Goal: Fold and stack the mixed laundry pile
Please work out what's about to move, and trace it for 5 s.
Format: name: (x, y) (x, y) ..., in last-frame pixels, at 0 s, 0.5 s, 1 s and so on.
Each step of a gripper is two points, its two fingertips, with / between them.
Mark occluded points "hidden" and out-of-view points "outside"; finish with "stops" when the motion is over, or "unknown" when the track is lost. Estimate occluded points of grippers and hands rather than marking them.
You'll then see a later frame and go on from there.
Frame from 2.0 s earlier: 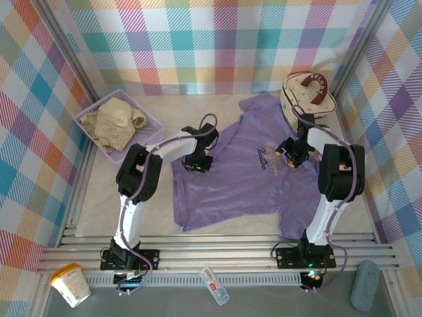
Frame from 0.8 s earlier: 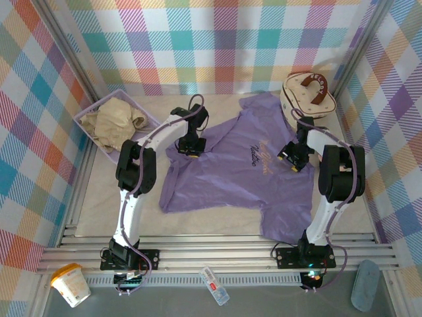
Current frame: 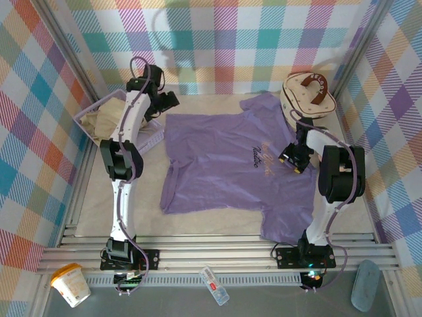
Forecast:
purple T-shirt: (244, 166) (244, 166) (241, 158) (239, 154) (238, 153) stops
robot's left gripper: (156, 116)/(174, 106) (189, 150)/(195, 148) (176, 136)/(182, 133) (174, 136)/(188, 132) (180, 172)/(183, 172) (145, 179)/(148, 179) (177, 169)/(182, 168) (182, 180)/(187, 179) (182, 178)/(187, 177) (170, 179)/(185, 174) (153, 205)/(163, 200)
robot's right gripper: (284, 162)/(295, 170) (284, 162)/(294, 169) (277, 151)/(287, 159) (274, 142)/(285, 149) (275, 164)/(282, 169) (276, 164)/(282, 170) (277, 157)/(295, 170) (288, 201)/(298, 210) (291, 214)/(301, 223) (294, 214)/(294, 215) (291, 210)/(291, 211)

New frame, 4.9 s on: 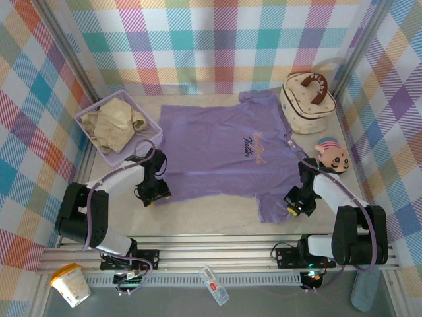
purple T-shirt: (235, 155) (234, 155) (233, 153) (229, 141) (228, 137) (228, 137) (228, 137) (226, 145) (222, 158) stops
robot's left gripper: (153, 203)/(165, 198) (155, 204)/(155, 204) (154, 200)/(154, 200) (149, 161)/(149, 160) (147, 149)/(161, 140) (167, 158)/(172, 155) (169, 167)/(173, 164) (166, 178)/(171, 176) (160, 184)/(169, 180) (162, 181)/(171, 177) (162, 181)/(170, 177)
robot's right gripper: (291, 211)/(292, 211) (291, 209)/(291, 210) (297, 197)/(298, 198) (294, 147)/(295, 148) (276, 104)/(290, 115) (276, 142)/(284, 147) (274, 162)/(282, 166) (284, 170)/(293, 172) (281, 180)/(289, 183) (281, 187)/(288, 190) (282, 189)/(283, 189)

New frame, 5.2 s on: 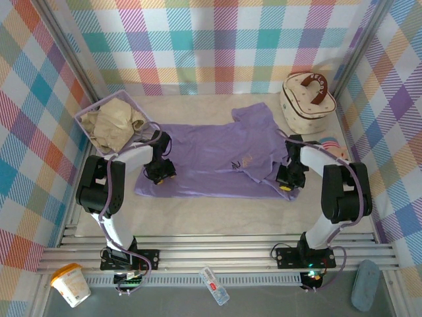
purple T-shirt: (222, 158) (222, 156) (220, 158) (222, 160) (224, 164) (224, 164) (224, 164) (224, 164) (224, 164) (224, 167) (230, 180)
robot's left gripper: (162, 181)/(170, 177) (161, 181)/(171, 177) (161, 178)/(174, 173) (161, 189)/(173, 184) (158, 186)/(176, 178) (162, 172)/(182, 160) (158, 176)/(178, 163) (156, 178)/(177, 166) (174, 181)/(182, 178) (176, 191)/(177, 191) (161, 179)/(183, 171)
robot's right gripper: (284, 188)/(285, 188) (293, 170)/(297, 171) (285, 175)/(288, 176) (290, 194)/(292, 196) (273, 172)/(286, 180) (256, 178)/(267, 189) (258, 175)/(258, 176) (243, 138)/(252, 144) (260, 169)/(269, 173) (267, 186)/(275, 191) (267, 174)/(284, 184)

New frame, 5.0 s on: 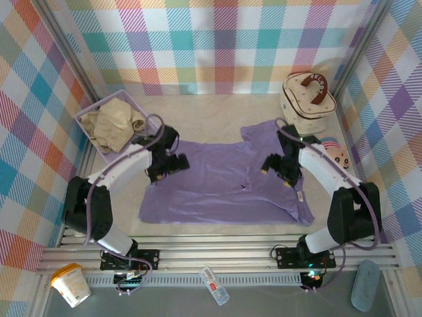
robot's left gripper: (161, 177)/(183, 169) (164, 149)/(182, 140) (165, 158)/(181, 151) (160, 150)/(176, 141) (157, 132)/(167, 129) (160, 134)/(176, 131) (161, 144)/(173, 143) (162, 138)/(171, 137) (157, 143)/(170, 141) (161, 147)/(167, 146) (163, 145)/(163, 145)
robot's right gripper: (267, 172)/(284, 182) (264, 133)/(279, 140) (269, 120)/(280, 126) (271, 121)/(272, 121) (270, 112)/(270, 113) (269, 106)/(269, 106) (267, 109)/(268, 110) (267, 117)/(267, 117) (267, 117)/(267, 117) (267, 117)/(267, 117) (271, 122)/(272, 123)

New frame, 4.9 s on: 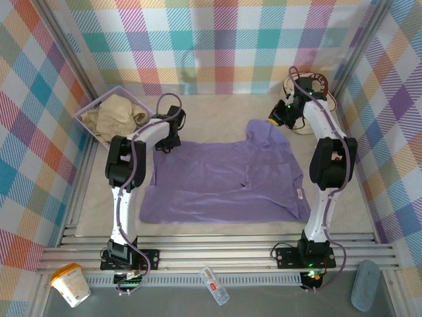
purple T-shirt: (230, 179) (228, 181) (228, 182) (224, 186) (221, 191) (220, 193) stops
robot's left gripper: (164, 146)/(164, 146) (163, 139)/(173, 136) (170, 142)/(173, 141) (169, 143)/(169, 143) (159, 152)/(159, 152) (149, 181)/(161, 179) (163, 169)/(173, 166) (164, 178)/(173, 176) (162, 180)/(171, 178) stops
robot's right gripper: (270, 120)/(270, 120) (273, 134)/(274, 135) (273, 136)/(274, 136) (280, 135)/(281, 135) (298, 157)/(299, 157) (289, 170)/(297, 179) (288, 165)/(292, 170) (287, 158)/(292, 162) (293, 158)/(294, 158) (285, 157)/(289, 160) (293, 159)/(294, 161)

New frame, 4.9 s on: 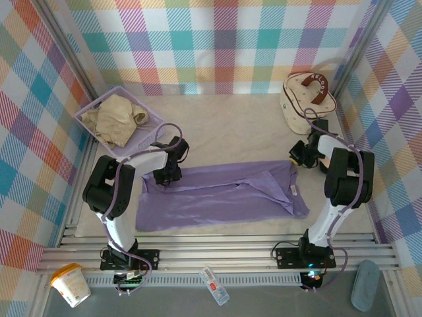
purple T-shirt: (220, 195) (219, 195) (219, 194) (220, 182) (220, 177) (221, 174) (225, 170) (229, 168) stops
robot's left gripper: (161, 180)/(170, 179) (160, 172)/(175, 170) (169, 177)/(181, 176) (176, 186)/(188, 184) (194, 163)/(206, 160) (193, 173)/(198, 173) (202, 180)/(209, 179) (205, 149)/(217, 145) (210, 148)/(220, 145) stops
robot's right gripper: (293, 159)/(293, 160) (283, 155)/(289, 160) (261, 181)/(267, 186) (248, 136)/(254, 140) (251, 133)/(258, 137) (255, 152)/(261, 157) (234, 123)/(240, 127) (245, 133)/(253, 137) (217, 194)/(226, 191) (200, 209)/(207, 204) (203, 211)/(207, 209)

